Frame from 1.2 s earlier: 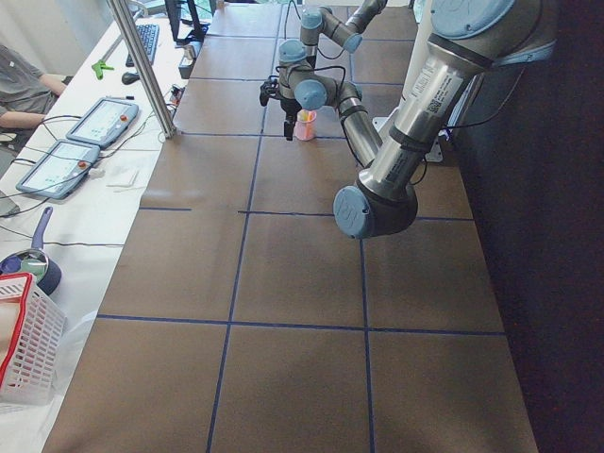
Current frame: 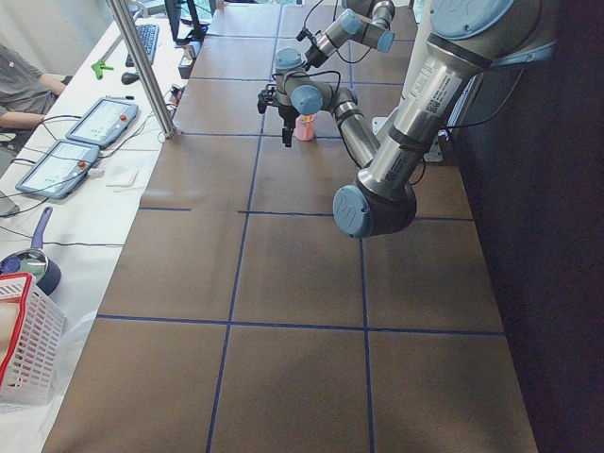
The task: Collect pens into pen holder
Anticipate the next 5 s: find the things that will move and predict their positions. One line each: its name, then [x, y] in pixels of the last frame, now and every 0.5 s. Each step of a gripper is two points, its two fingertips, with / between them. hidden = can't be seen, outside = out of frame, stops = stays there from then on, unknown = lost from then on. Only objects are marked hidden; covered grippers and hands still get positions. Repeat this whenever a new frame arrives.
robot's left gripper: [289, 147]/[294, 130] [289, 149]/[293, 131] [289, 149]/[293, 132] [289, 149]/[293, 132] [289, 149]/[293, 131] [289, 148]/[293, 131] [289, 148]/[293, 130] [286, 149]/[290, 132] [276, 164]/[282, 146] [263, 202]/[274, 182] [253, 252]/[268, 229]
robot's right gripper: [287, 84]/[287, 83] [291, 93]/[292, 92] [295, 102]/[296, 100] [296, 106]/[297, 104] [297, 108]/[299, 101] [297, 106]/[300, 98] [295, 100]/[298, 91] [294, 95]/[296, 84] [289, 76]/[287, 65] [282, 47]/[277, 37] [290, 19]/[283, 11]

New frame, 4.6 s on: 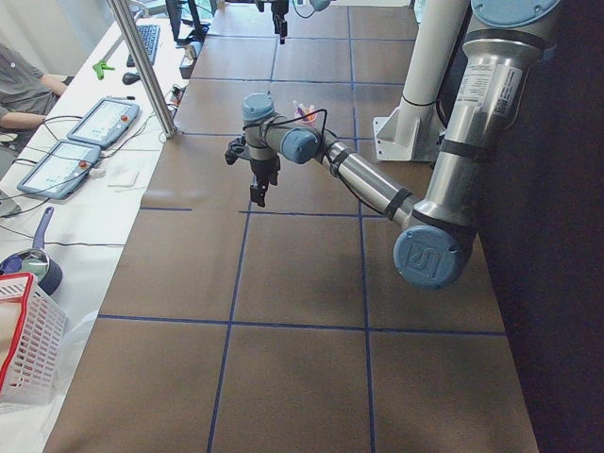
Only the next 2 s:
robot's left gripper: [262, 209]/[273, 189] [253, 262]/[268, 237] [275, 329]/[287, 296] [303, 353]/[310, 318] [298, 347]/[307, 313]
robot's right gripper: [282, 42]/[277, 33] [292, 15]/[286, 7] [311, 3]/outside [318, 3]/outside [318, 4]/outside

